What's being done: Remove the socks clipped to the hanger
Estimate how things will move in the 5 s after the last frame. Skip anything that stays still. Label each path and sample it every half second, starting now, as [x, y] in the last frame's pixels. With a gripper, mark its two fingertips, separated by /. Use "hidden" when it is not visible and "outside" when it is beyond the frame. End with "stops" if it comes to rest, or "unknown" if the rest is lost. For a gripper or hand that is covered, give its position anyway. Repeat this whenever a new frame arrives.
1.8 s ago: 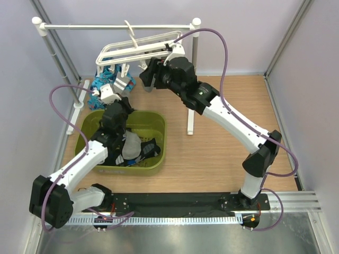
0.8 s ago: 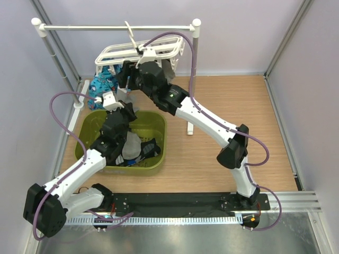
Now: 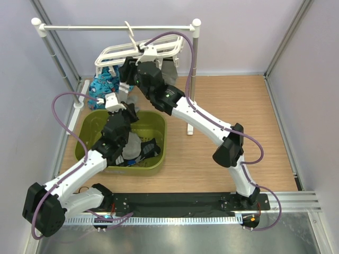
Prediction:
grey sock with white stripes: [126, 97] [123, 105] [120, 117] [126, 132] [134, 135] stops
grey sock with black stripes: [169, 72] [169, 73] [169, 73] [170, 72] [170, 76] [170, 81] [168, 74] [166, 79] [163, 87] [161, 90] [164, 84]
grey sock with black stripes: hidden hidden hidden hidden hidden [156, 81] [153, 75] [152, 77] [153, 82] [154, 83] [153, 79]
blue patterned garment: [108, 86] [109, 85] [110, 85] [109, 86] [110, 83] [112, 82] [111, 83] [112, 82] [113, 81] [114, 80] [116, 80]
robot's left gripper: [132, 103]/[132, 103] [133, 105]/[133, 105] [111, 96]/[111, 96] [120, 129]/[131, 126] [107, 106]/[124, 100] [121, 101]/[139, 98] [129, 103]/[146, 102] [126, 99]/[143, 98] [118, 92]/[135, 89] [120, 92]/[137, 90] [127, 89]/[143, 87]
robot's right gripper: [119, 69]/[130, 69] [123, 69]/[126, 69] [122, 70]/[126, 70] [118, 73]/[127, 72] [137, 87]/[153, 82] [181, 51]/[197, 53] [176, 43]/[188, 45] [169, 58]/[175, 59] [144, 80]/[156, 79] [166, 92]/[182, 84] [164, 102]/[177, 94]

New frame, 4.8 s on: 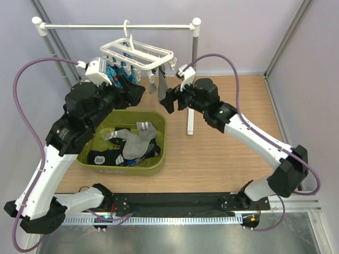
grey sock with black stripes: [163, 85] [168, 80] [165, 85] [169, 86] [155, 92] [146, 98] [149, 97] stops
blue patterned garment: [116, 79] [115, 80] [116, 79] [115, 80] [114, 83] stops
robot's left gripper: [128, 89]/[144, 87] [124, 88]/[140, 86] [125, 88]/[141, 86] [122, 102]/[139, 101] [127, 114]/[143, 113] [129, 116]/[145, 117] [139, 115]/[155, 118] [143, 112]/[152, 114] [149, 119]/[150, 119] [150, 121]/[150, 121] [151, 123]/[151, 123]
robot's right gripper: [162, 101]/[176, 92] [164, 91]/[177, 83] [161, 87]/[174, 78] [168, 84]/[169, 84] [146, 98]/[146, 98] [137, 102]/[138, 102] [140, 107]/[141, 106] [141, 105]/[141, 104] [150, 102]/[162, 100] [187, 72]/[193, 73] [169, 70]/[179, 68]

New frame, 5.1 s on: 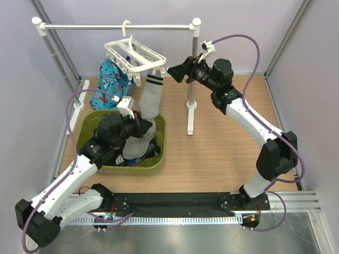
grey sock with black stripes: [150, 98] [150, 98] [150, 98] [150, 98] [150, 97] [144, 107] [128, 118] [110, 128] [116, 142] [126, 147] [126, 146]
robot's left gripper: [151, 123]/[151, 123] [151, 123]/[152, 123] [151, 123]/[152, 123] [152, 123]/[152, 123] [152, 123]/[152, 123] [150, 123]/[151, 123] [123, 125]/[123, 125] [111, 129]/[112, 129] [113, 131]/[115, 130] [127, 116]/[142, 114] [141, 98]/[155, 98]
robot's right gripper: [168, 70]/[177, 67] [163, 73]/[171, 68] [159, 74]/[167, 68] [152, 69]/[159, 63] [150, 65]/[156, 61] [151, 63]/[154, 62] [150, 64]/[153, 63] [150, 64]/[153, 63] [149, 65]/[152, 64] [147, 68]/[150, 67] [146, 70]/[148, 69]

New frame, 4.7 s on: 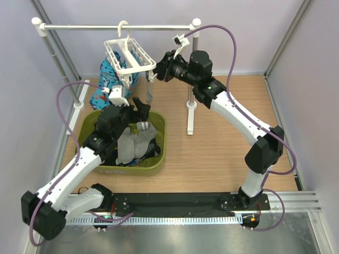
grey sock with black stripes: [149, 86] [149, 87] [151, 88] [147, 88] [153, 93] [153, 93] [153, 93] [154, 94] [156, 95] stops
robot's left gripper: [134, 106]/[149, 105] [142, 97]/[156, 97] [150, 90]/[150, 90] [152, 93]/[152, 93] [156, 97]/[156, 97] [156, 97]/[156, 97] [156, 97]/[156, 97] [158, 97]/[158, 97] [159, 97]/[159, 97] [162, 99]/[162, 99] [162, 99]/[162, 99]
robot's right gripper: [147, 69]/[149, 68] [146, 70]/[148, 69] [145, 70]/[147, 69] [149, 71]/[161, 67] [149, 69]/[160, 66] [154, 72]/[163, 69] [151, 62]/[160, 59] [146, 65]/[156, 61] [145, 69]/[154, 64] [143, 70]/[153, 64] [140, 74]/[150, 67]

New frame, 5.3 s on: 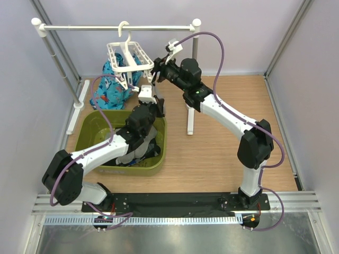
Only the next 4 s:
grey sock with black stripes: [158, 96] [159, 99] [159, 105] [149, 108] [126, 119] [121, 127] [116, 135] stops
robot's left gripper: [163, 99]/[163, 99] [163, 98]/[164, 98] [164, 99]/[165, 99] [148, 96]/[149, 96] [131, 113]/[132, 113] [122, 119]/[122, 119] [109, 127]/[120, 124] [108, 123]/[127, 121] [114, 122]/[133, 126]
robot's right gripper: [141, 69]/[150, 64] [142, 62]/[149, 59] [145, 56]/[146, 56] [145, 57]/[146, 56] [142, 68]/[155, 64] [165, 88]/[183, 84] [186, 112]/[205, 109] [205, 115]/[226, 117] [213, 115]/[234, 117]

